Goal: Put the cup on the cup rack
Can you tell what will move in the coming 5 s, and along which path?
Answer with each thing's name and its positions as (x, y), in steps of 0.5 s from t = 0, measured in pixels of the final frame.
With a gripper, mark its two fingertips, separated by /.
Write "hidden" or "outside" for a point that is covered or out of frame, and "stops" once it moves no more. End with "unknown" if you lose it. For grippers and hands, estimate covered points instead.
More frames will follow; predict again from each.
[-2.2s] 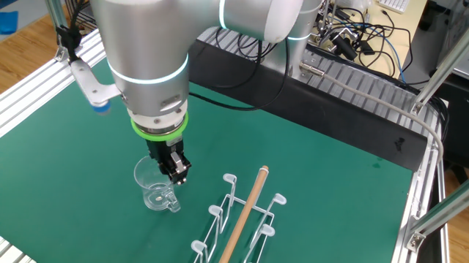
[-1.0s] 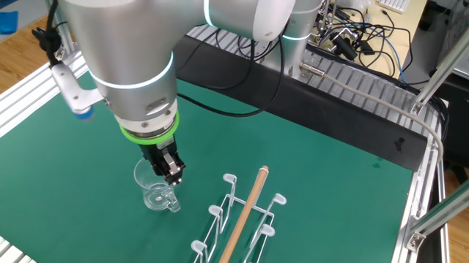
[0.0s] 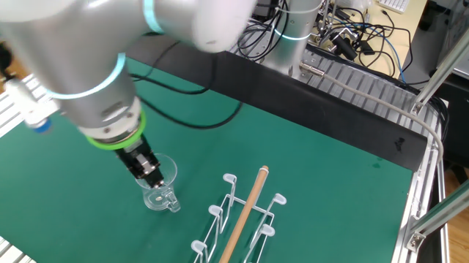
gripper: (154, 183)/(138, 164) (148, 185)/(133, 166) (141, 185)/(125, 167) (144, 185)/(128, 167) (141, 189)/(125, 171) (145, 188)/(129, 170) (143, 192)/(127, 174) (145, 190)/(129, 171) (145, 191)/(129, 172) (146, 189)/(130, 169) (153, 185)/(138, 166)

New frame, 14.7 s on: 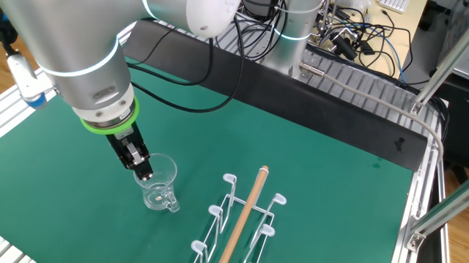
clear plastic cup with handle: (157, 182) (157, 182) (157, 182) (157, 182) (157, 182) (157, 182) (155, 181) (154, 180) (155, 179) (155, 175) (155, 171)
gripper: (145, 176)/(132, 156) (144, 176)/(132, 156) (149, 169)/(137, 149) (145, 169)/(132, 150) (150, 166)/(137, 149) (149, 170)/(137, 153) (148, 167)/(141, 157) (145, 163)/(144, 161) (145, 161)/(144, 159) (144, 158)/(143, 157) (144, 153)/(143, 152)

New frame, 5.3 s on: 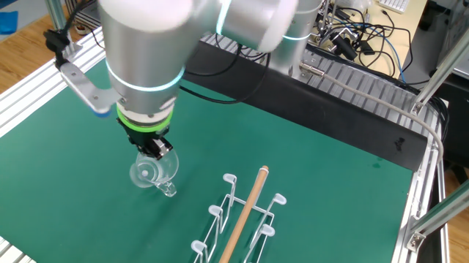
clear plastic cup with handle: (155, 169) (155, 167) (156, 164) (155, 162) (156, 160) (159, 158) (162, 155) (164, 154) (166, 155) stops
gripper: (144, 152)/(143, 151) (146, 148)/(145, 147) (148, 146)/(147, 145) (149, 144)/(148, 143) (151, 142)/(150, 141) (156, 139)/(155, 138) (160, 139)/(159, 137) (164, 136)/(163, 135) (170, 135)/(169, 134) stops

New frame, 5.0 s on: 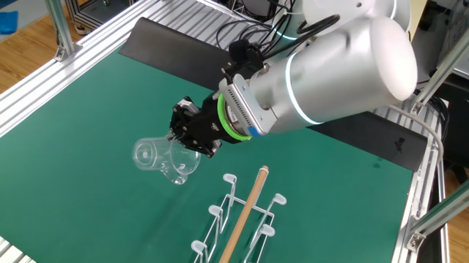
clear plastic cup with handle: (169, 156) (169, 156) (170, 156) (172, 156) (174, 157) (177, 158) (176, 158) (175, 157) (177, 156) (181, 157) (185, 158)
gripper: (170, 138)/(169, 137) (170, 139)/(169, 137) (170, 138)/(169, 137) (170, 139)/(169, 138) (171, 138)/(169, 138) (171, 140)/(170, 139) (171, 139)/(170, 138) (172, 138)/(171, 138) (175, 138)/(173, 137) (182, 137)/(181, 136) (186, 138)/(185, 137)

